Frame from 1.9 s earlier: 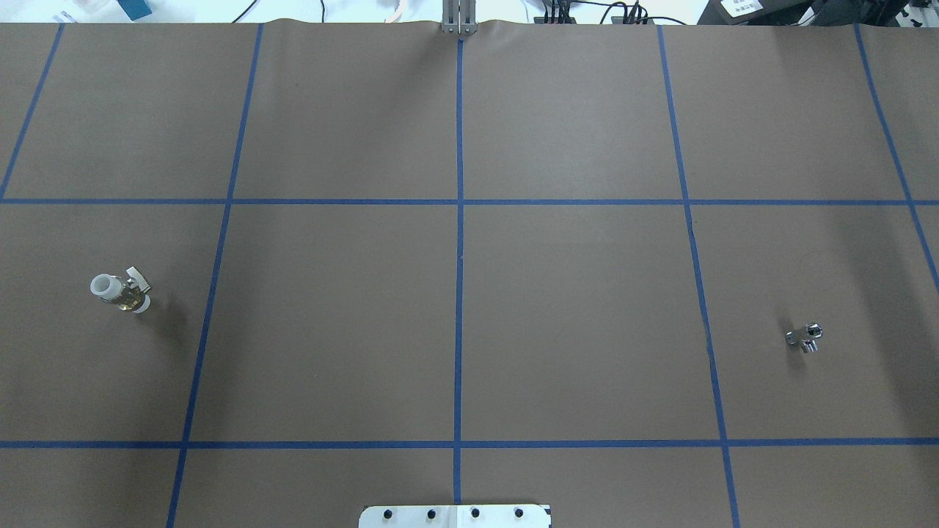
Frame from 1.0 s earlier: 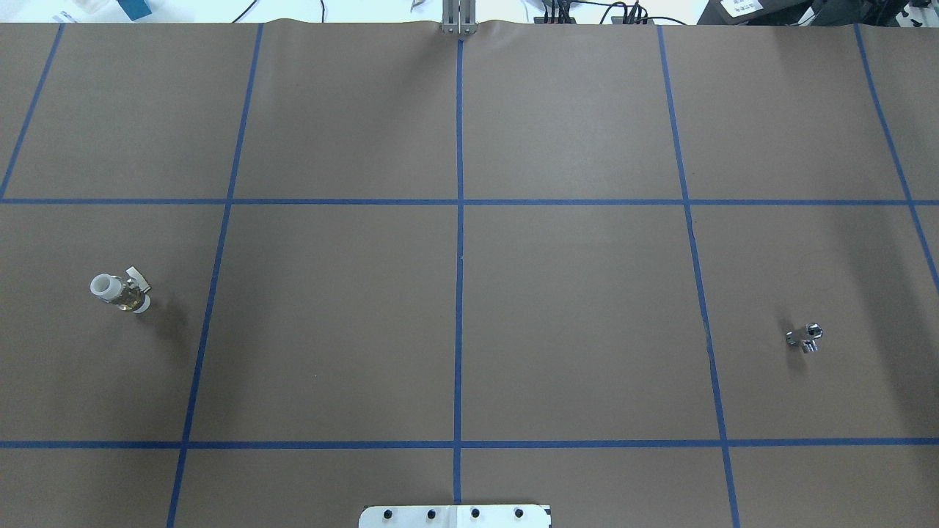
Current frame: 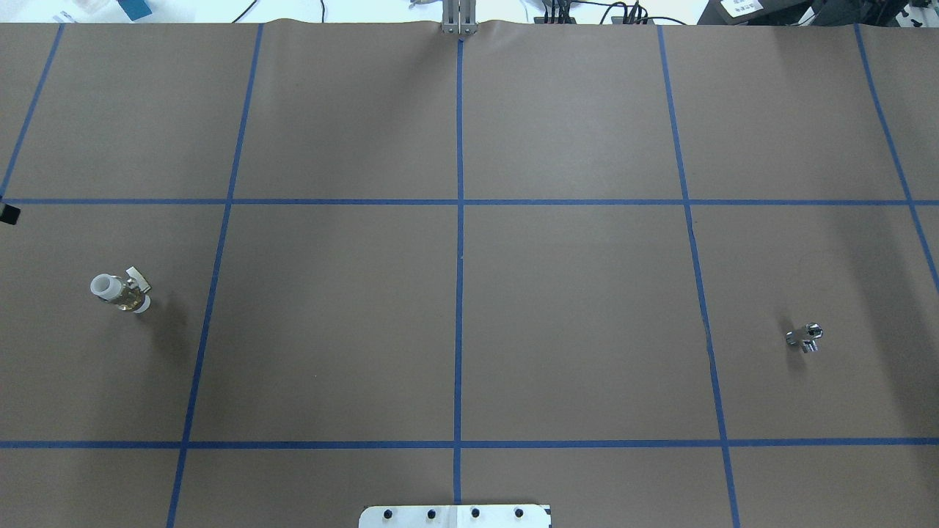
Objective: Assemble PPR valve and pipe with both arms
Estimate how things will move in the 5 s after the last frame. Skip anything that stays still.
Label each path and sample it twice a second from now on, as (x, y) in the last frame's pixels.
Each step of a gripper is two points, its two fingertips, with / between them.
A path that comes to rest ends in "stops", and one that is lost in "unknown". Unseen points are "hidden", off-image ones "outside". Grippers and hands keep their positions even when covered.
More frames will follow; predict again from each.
white and brass PPR valve: (122, 290) (122, 290) (122, 290) (122, 290) (122, 290) (141, 283) (175, 271) (291, 275) (416, 281) (479, 269) (470, 264)
robot's left gripper: outside/(12, 217) (58, 258)/(113, 265) (85, 284)/(140, 293) (86, 289)/(141, 298) (92, 290)/(143, 298) (112, 292)/(138, 296) (139, 276)/(168, 280) (281, 274)/(310, 274) (419, 282)/(447, 279) (466, 272)/(492, 267) (456, 265)/(482, 261)

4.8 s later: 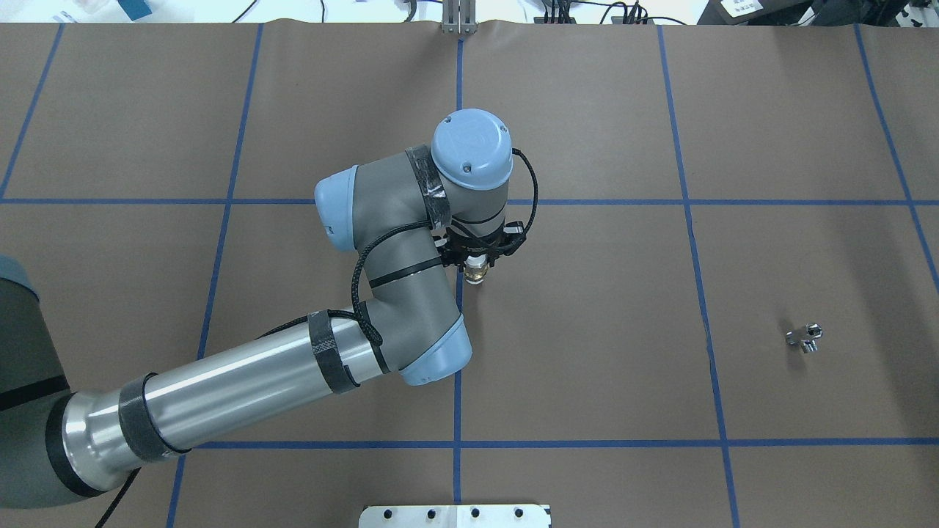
white and brass PPR valve: (475, 264) (458, 263) stops
robot's left gripper: (462, 267)/(488, 263) (445, 265)/(470, 262) (442, 265)/(472, 262) (433, 256)/(481, 251) (369, 241)/(429, 241) (212, 218)/(273, 234) (10, 174)/(64, 206) outside outside stops
robot's right gripper: outside outside outside outside outside outside outside (896, 255)/outside (829, 297)/(886, 301) (797, 315)/(853, 317) (779, 327)/(830, 328)

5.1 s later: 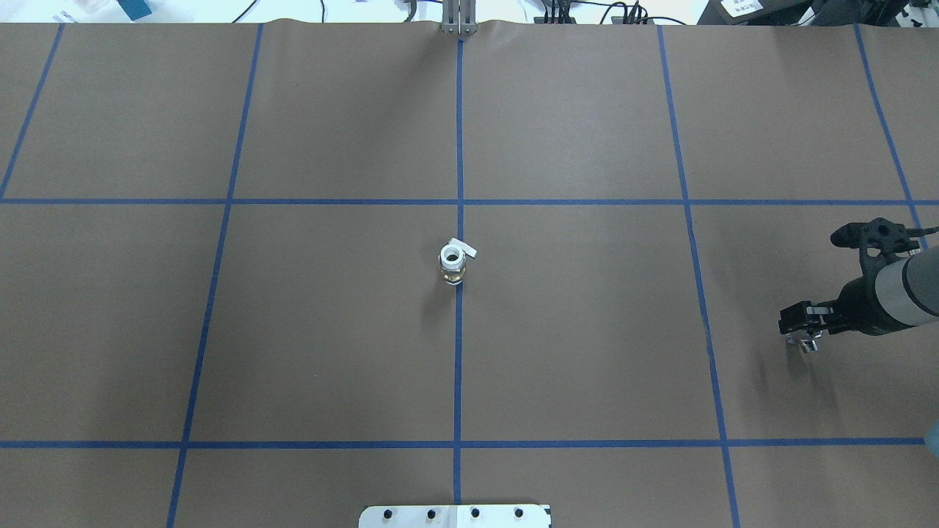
chrome pipe fitting: (804, 337) (804, 337) (801, 334) (762, 303) (682, 260) (579, 243) (505, 236) (472, 233) (439, 230) (441, 236) (443, 242)
robot's right gripper: (778, 329)/(826, 329) (779, 332)/(820, 332) (790, 332)/(806, 331) (760, 302)/(776, 302) (672, 249)/(690, 252) (564, 234)/(583, 239) (479, 225)/(497, 231) (443, 230)/(460, 235) (440, 237)/(456, 242) stops

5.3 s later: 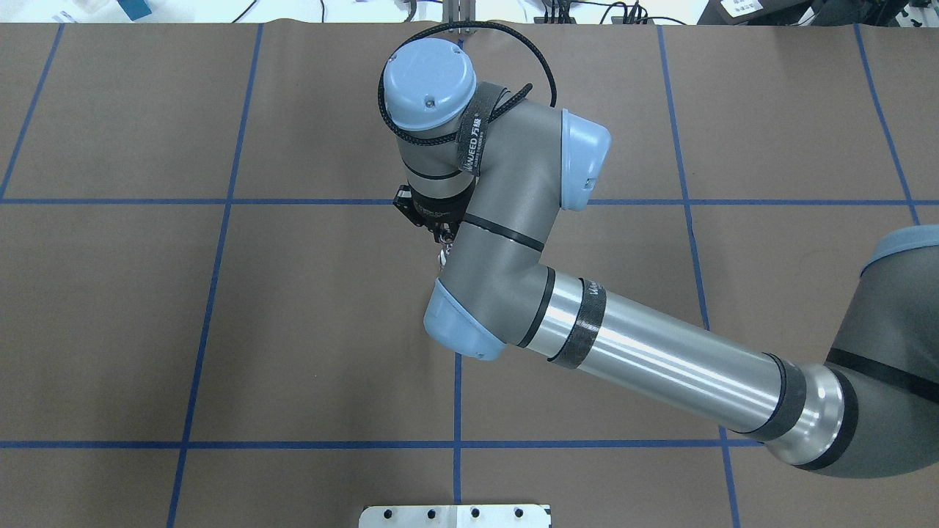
robot's right gripper: (440, 240)/(456, 245) (443, 243)/(459, 248) (442, 243)/(458, 248) (444, 244)/(460, 248) (439, 239)/(468, 248) (432, 234)/(488, 250) (437, 211)/(494, 229) (498, 122)/(559, 139) (662, 79)/(722, 82) (857, 104)/(914, 92) outside

